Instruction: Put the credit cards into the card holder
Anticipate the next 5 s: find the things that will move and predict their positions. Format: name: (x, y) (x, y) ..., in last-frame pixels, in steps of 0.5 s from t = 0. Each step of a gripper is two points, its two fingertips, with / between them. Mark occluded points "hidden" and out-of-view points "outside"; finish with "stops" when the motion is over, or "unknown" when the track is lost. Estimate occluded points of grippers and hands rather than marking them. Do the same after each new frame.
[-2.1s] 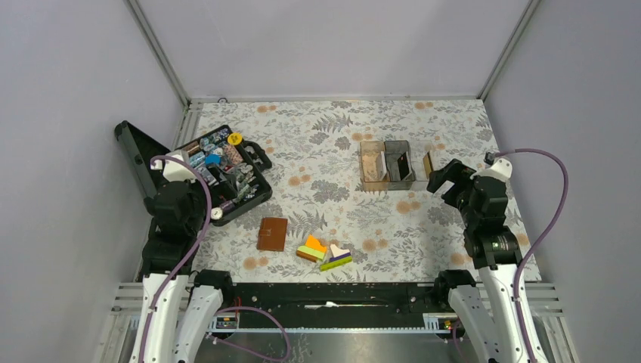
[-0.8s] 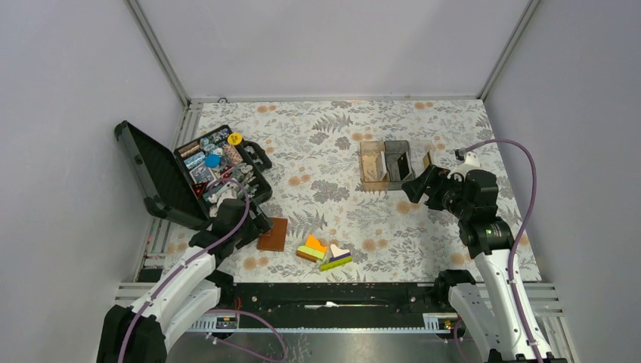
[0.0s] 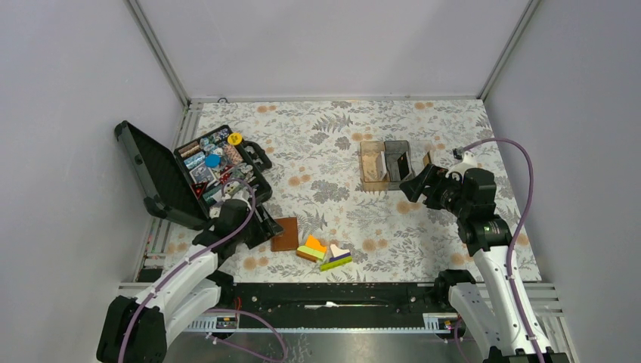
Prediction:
brown leather card holder: (284, 234) (284, 234) (280, 226) (275, 219) (271, 213) hidden hidden hidden hidden (290, 226) (291, 225)
robot's left gripper: (269, 237)/(282, 229) (270, 234)/(278, 229) (276, 230)/(277, 230) (267, 212)/(268, 212) (265, 202)/(266, 202) (270, 197)/(271, 197) (280, 205)/(282, 206) (289, 212)/(293, 213) (300, 223)/(316, 227) (277, 217)/(299, 212) (269, 232)/(286, 225)
robot's right gripper: (401, 185)/(421, 189) (400, 185)/(420, 189) (399, 185)/(418, 189) (397, 186)/(416, 190) (396, 187)/(415, 191) (396, 188)/(415, 193) (396, 189)/(415, 194) (396, 189)/(415, 194) (396, 190)/(415, 195) (388, 195)/(404, 198) (376, 198)/(392, 201)

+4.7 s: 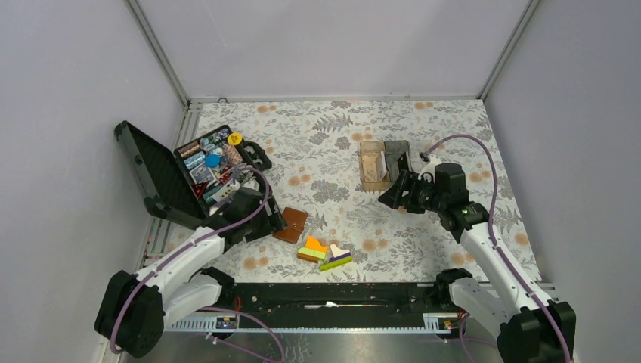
brown leather card holder: (290, 226) (292, 225) (295, 224) (296, 219) (302, 211) (312, 207) (320, 210) (323, 215) (325, 221) (325, 205) (326, 222)
robot's left gripper: (266, 232)/(286, 225) (277, 230)/(290, 224) (281, 230)/(290, 227) (285, 229)/(285, 228) (286, 215)/(287, 215) (298, 211)/(299, 211) (305, 214)/(305, 214) (306, 208)/(315, 216) (316, 218)/(318, 221) (318, 206)/(319, 207) (320, 223)/(321, 224)
robot's right gripper: (379, 198)/(395, 201) (376, 199)/(392, 201) (375, 199)/(391, 201) (373, 199)/(389, 201) (351, 200)/(365, 201) (333, 201)/(343, 199) (328, 201)/(332, 200) (328, 201)/(328, 201) (329, 207)/(329, 207) (336, 202)/(346, 191) (346, 219)/(353, 209)

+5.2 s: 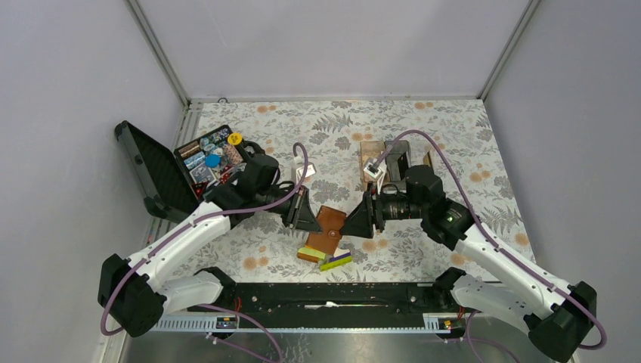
brown leather card holder: (327, 231) (327, 234) (326, 236) (322, 235) (320, 217) (316, 217) (315, 217) (322, 230) (322, 236) stops
robot's left gripper: (321, 229)/(322, 229) (324, 232)/(325, 233) (323, 235)/(323, 235) (319, 232)/(319, 232) (313, 217)/(314, 217) (311, 216)/(312, 216) (309, 217)/(310, 217) (318, 227)/(318, 227) (320, 235)/(320, 235) stops
robot's right gripper: (339, 230)/(343, 222) (337, 235)/(338, 229) (336, 241)/(337, 236) (332, 238)/(332, 237) (331, 248)/(331, 248) (333, 250)/(333, 250) (333, 248)/(333, 247) (331, 243)/(334, 231) (332, 244)/(335, 232) (330, 250)/(331, 238) (331, 253)/(330, 244)

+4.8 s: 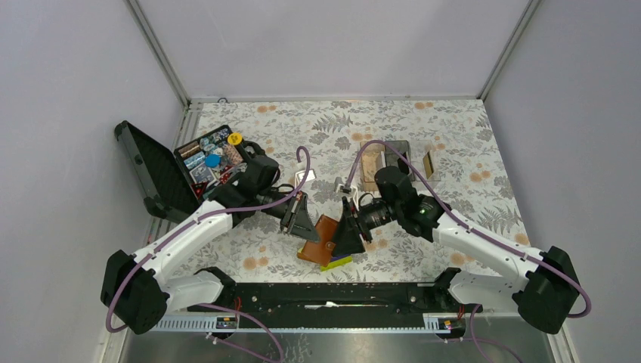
brown leather card holder: (322, 241) (319, 238) (317, 233) (313, 224) (306, 205) (302, 198) (302, 198) (302, 198) (301, 197) (313, 201) (334, 213)
robot's left gripper: (320, 239)/(320, 239) (317, 234)/(318, 235) (313, 225)/(314, 225) (311, 224)/(312, 224) (299, 198)/(300, 198) (297, 198)/(298, 198) (296, 197)/(298, 197) (296, 196)/(297, 196) (295, 196)/(297, 196) (291, 196)/(300, 196) (289, 214)/(310, 208)
robot's right gripper: (331, 254)/(330, 243) (328, 244)/(328, 243) (325, 233)/(325, 233) (322, 242)/(322, 242) (319, 212)/(329, 206) (297, 212)/(303, 211) (318, 194)/(325, 194) (317, 203)/(329, 203) (303, 203)/(313, 202) (319, 202)/(319, 202) (326, 215)/(326, 215)

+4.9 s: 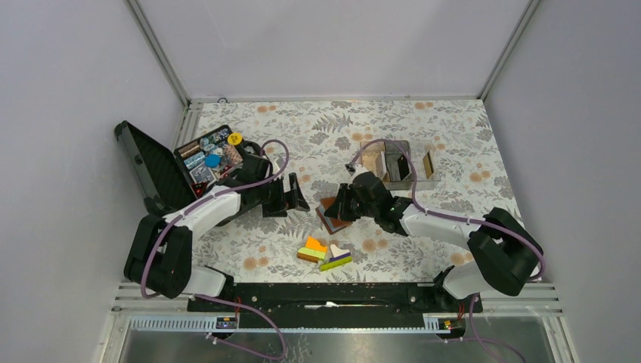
brown leather card holder: (335, 214) (330, 206) (325, 197) (320, 192) (319, 191) (321, 189) (319, 186) (310, 192) (314, 205) stops
robot's left gripper: (288, 214)/(309, 208) (284, 219)/(301, 210) (290, 204)/(301, 202) (300, 209)/(304, 209) (304, 207)/(306, 206) (312, 207)/(312, 207) (313, 205)/(313, 205) (303, 206)/(304, 206) (304, 218)/(304, 217) stops
robot's right gripper: (326, 213)/(326, 213) (325, 207)/(325, 207) (326, 193)/(326, 193) (322, 185)/(322, 185) (320, 184)/(320, 184) (320, 183)/(320, 183) (321, 186)/(321, 186) (336, 199)/(336, 199) (343, 208)/(353, 209) (325, 201)/(338, 199) (312, 206)/(323, 203)

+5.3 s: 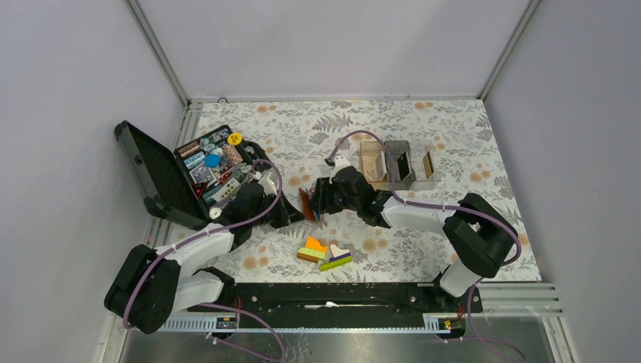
robot's left gripper: (305, 217)/(305, 216) (304, 219)/(304, 219) (304, 219)/(304, 219) (303, 220)/(304, 219) (303, 220)/(303, 220) (300, 220)/(300, 220) (295, 221)/(297, 220) (281, 208)/(300, 202) (291, 205)/(311, 199) stops
robot's right gripper: (309, 205)/(319, 203) (319, 206)/(330, 204) (315, 200)/(323, 198) (305, 214)/(309, 212) (304, 214)/(307, 213) (316, 210)/(318, 209) (324, 214)/(327, 213) (320, 216)/(325, 215) (316, 216)/(323, 214) (318, 213)/(327, 212) (314, 203)/(322, 203)

